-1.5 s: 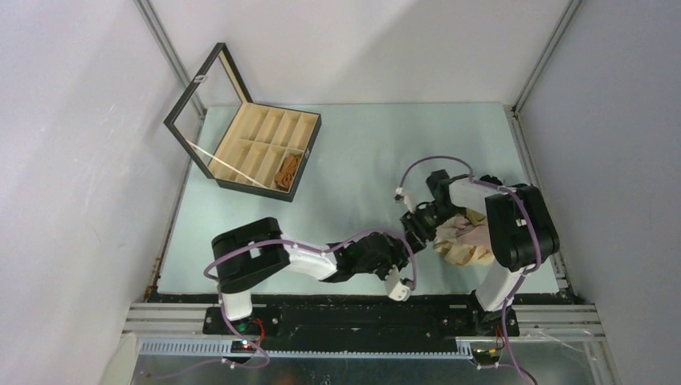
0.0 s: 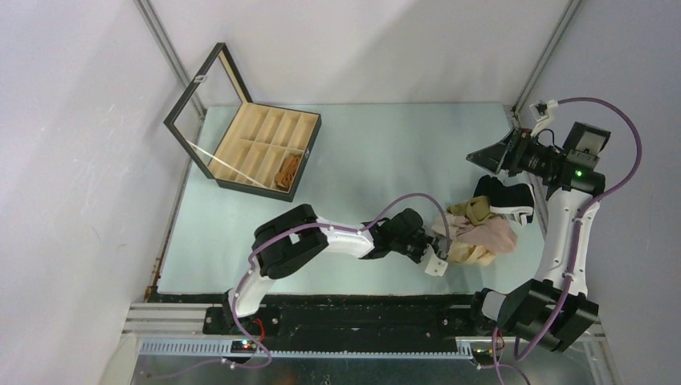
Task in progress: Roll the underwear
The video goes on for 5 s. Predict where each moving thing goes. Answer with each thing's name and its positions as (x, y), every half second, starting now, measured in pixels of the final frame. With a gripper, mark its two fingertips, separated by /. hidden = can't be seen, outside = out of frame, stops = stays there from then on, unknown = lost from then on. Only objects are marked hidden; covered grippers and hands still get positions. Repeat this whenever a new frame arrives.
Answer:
grey underwear: hidden hidden (343, 230) (300, 169) (272, 161) (268, 166) stops
robot's left gripper: (427, 252)/(427, 252) (383, 253)/(383, 254) (351, 230)/(352, 231) (304, 162)/(305, 162) (273, 153)/(275, 154) (274, 159)/(276, 160) (278, 159)/(279, 159) (275, 159)/(278, 161) (269, 162)/(277, 165) (263, 163)/(274, 167) (267, 173)/(273, 175)
robot's right gripper: (469, 155)/(479, 155) (471, 148)/(480, 149) (470, 149)/(478, 154) (473, 151)/(482, 155) (473, 155)/(483, 159) (476, 159)/(487, 163) stops

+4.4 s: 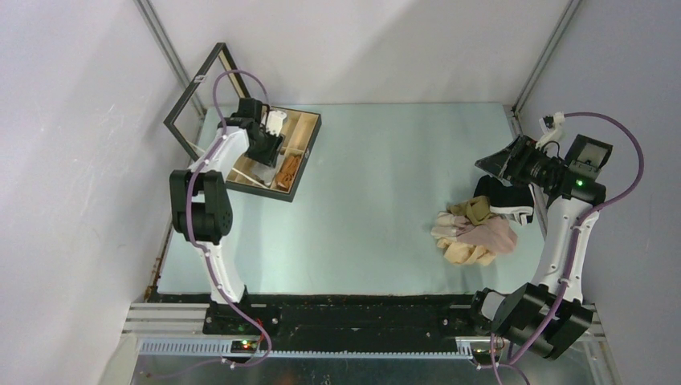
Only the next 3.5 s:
robot's left gripper: (263, 162)/(274, 166) (267, 173)/(272, 175) (267, 171)/(275, 175) (262, 153)/(274, 159) (271, 160)/(274, 162) (271, 161)/(272, 161) (259, 155)/(271, 161) (259, 168)/(260, 168)

